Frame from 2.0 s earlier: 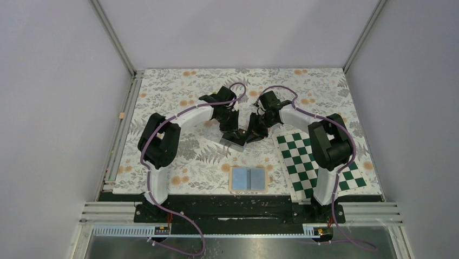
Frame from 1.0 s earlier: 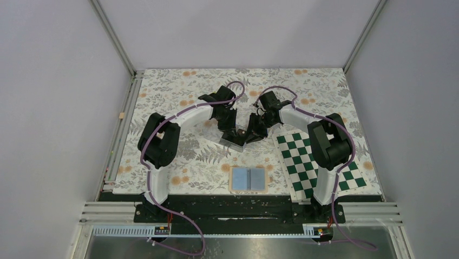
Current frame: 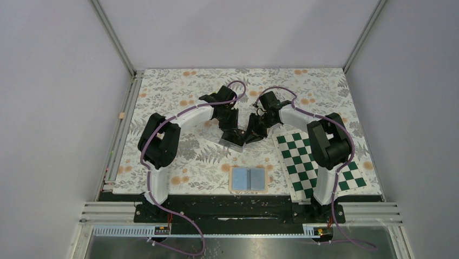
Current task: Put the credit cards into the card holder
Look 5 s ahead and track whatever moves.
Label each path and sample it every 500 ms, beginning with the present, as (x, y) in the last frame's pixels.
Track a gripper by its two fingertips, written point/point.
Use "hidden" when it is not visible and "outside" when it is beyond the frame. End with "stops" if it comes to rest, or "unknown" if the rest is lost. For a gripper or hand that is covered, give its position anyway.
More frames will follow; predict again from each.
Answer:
robot's left gripper: (235, 134)/(237, 134) (234, 135)/(235, 135) (235, 135)/(235, 135) (236, 134)/(236, 134) (239, 132)/(241, 132) (239, 133)/(241, 133) (243, 134)/(245, 134) (243, 140)/(245, 140) (235, 133)/(239, 132) (219, 131)/(226, 130) (215, 132)/(223, 133)

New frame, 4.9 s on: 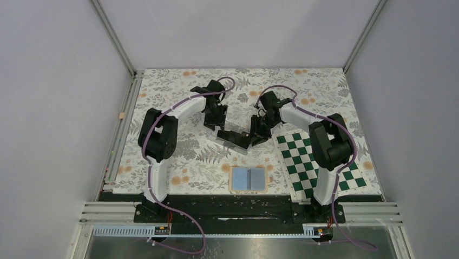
robot's left gripper: (214, 130)/(223, 130) (215, 134)/(224, 136) (226, 137)/(233, 136) (226, 131)/(233, 130) (222, 136)/(229, 135) (230, 136)/(237, 134) (227, 132)/(234, 130) (224, 136)/(233, 135) (234, 134)/(241, 131) (228, 136)/(236, 133) (239, 137)/(245, 136)

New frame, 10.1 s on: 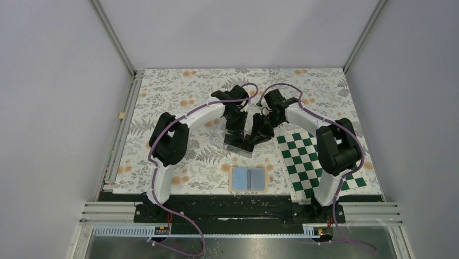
robot's left gripper: (240, 138)/(243, 138) (243, 139)/(245, 139) (244, 140)/(246, 141) (244, 142)/(245, 142) (245, 142)/(246, 143) (246, 143)/(247, 143) (248, 142)/(250, 142) (244, 142)/(246, 142) (246, 143)/(246, 143) (246, 142)/(246, 142) (251, 139)/(253, 139)

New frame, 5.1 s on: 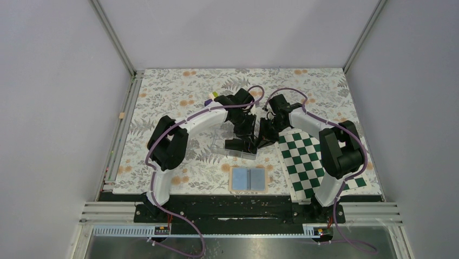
black credit card: (250, 144) (249, 138) (247, 141) (248, 154) (251, 158) (252, 161) (253, 165) (253, 169) (249, 173) (248, 178) (244, 181)
robot's left gripper: (251, 142)/(254, 142) (252, 143)/(252, 143) (243, 133)/(243, 133) (245, 155)/(245, 155) (249, 157)/(249, 157) (243, 161)/(246, 157) (226, 175)/(230, 173) (226, 179)/(228, 178) (229, 177)/(229, 177) stops
robot's right gripper: (256, 147)/(257, 147) (254, 147)/(258, 148) (256, 139)/(267, 140) (253, 158)/(257, 162) (252, 156)/(253, 157) (254, 161)/(254, 161) (254, 170)/(254, 170) (254, 169)/(254, 169) (251, 172)/(251, 172) (249, 177)/(249, 177) (247, 181)/(247, 181)

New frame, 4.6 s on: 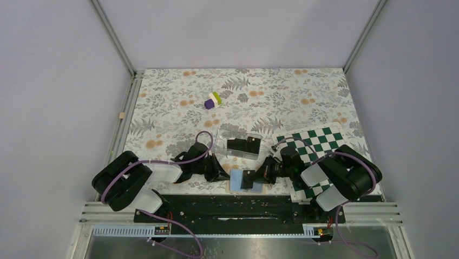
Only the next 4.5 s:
tan card holder with blue sleeves: (246, 181) (245, 182) (246, 182) (247, 183) (248, 185) (249, 187) (252, 187) (257, 187) (260, 187) (260, 188)
robot's left gripper: (230, 178)/(230, 178) (230, 178)/(230, 178) (231, 179)/(231, 178) (231, 179)/(232, 179) (222, 179)/(231, 175) (231, 181)/(238, 175) (239, 180)/(243, 175) (250, 190)/(253, 185) (255, 190)/(261, 185) (262, 188)/(269, 183)
robot's right gripper: (249, 179)/(249, 179) (244, 180)/(244, 180) (241, 177)/(249, 181) (239, 184)/(242, 185) (245, 186)/(252, 187) (246, 188)/(247, 188) (245, 188)/(247, 188) (255, 188)/(257, 188) (269, 189)/(272, 189) (272, 182)/(280, 183)

